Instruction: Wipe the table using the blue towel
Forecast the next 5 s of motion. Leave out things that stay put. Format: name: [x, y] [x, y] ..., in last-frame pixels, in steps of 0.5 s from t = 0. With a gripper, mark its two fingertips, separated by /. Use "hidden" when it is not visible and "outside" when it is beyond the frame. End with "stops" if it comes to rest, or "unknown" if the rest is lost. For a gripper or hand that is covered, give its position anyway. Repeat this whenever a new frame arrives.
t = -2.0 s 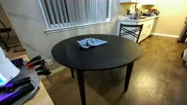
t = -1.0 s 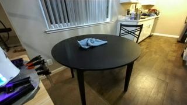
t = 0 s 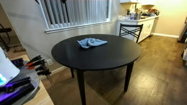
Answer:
blue towel: [91, 43] [91, 43] [91, 43] [91, 43] [91, 43] [91, 43] [91, 43] [91, 43] [92, 43] [93, 43] [96, 44]
gripper: [65, 1]/[64, 3] [78, 15]/[76, 16] [79, 18]/[78, 18] [80, 19]/[78, 20] [85, 33]/[84, 31] [86, 39]/[84, 36] [86, 40]/[84, 38] [87, 42]/[85, 40] [89, 47]/[87, 45] [89, 47]/[88, 46] [93, 48]/[93, 48]

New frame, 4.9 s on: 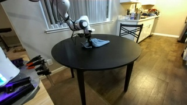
blue towel: [95, 43] [101, 46] [102, 48] [96, 46] [84, 43] [80, 42] [85, 42] [98, 46] [94, 45] [88, 43] [84, 42]
gripper: [91, 48]/[91, 48] [96, 50]/[96, 50] [95, 53]/[95, 53] [89, 49]/[89, 49] [77, 46]/[77, 46] [70, 45]/[70, 45] [81, 47]/[80, 47] [92, 51]/[92, 51] [97, 53]/[97, 53] [87, 49]/[87, 49] [73, 46]/[73, 46]

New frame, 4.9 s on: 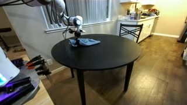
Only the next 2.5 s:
gripper: [77, 47]/[77, 46] [70, 45]/[70, 45] [80, 45]/[80, 44] [81, 43]/[79, 42] [78, 41]/[76, 40] [76, 40]/[75, 38]

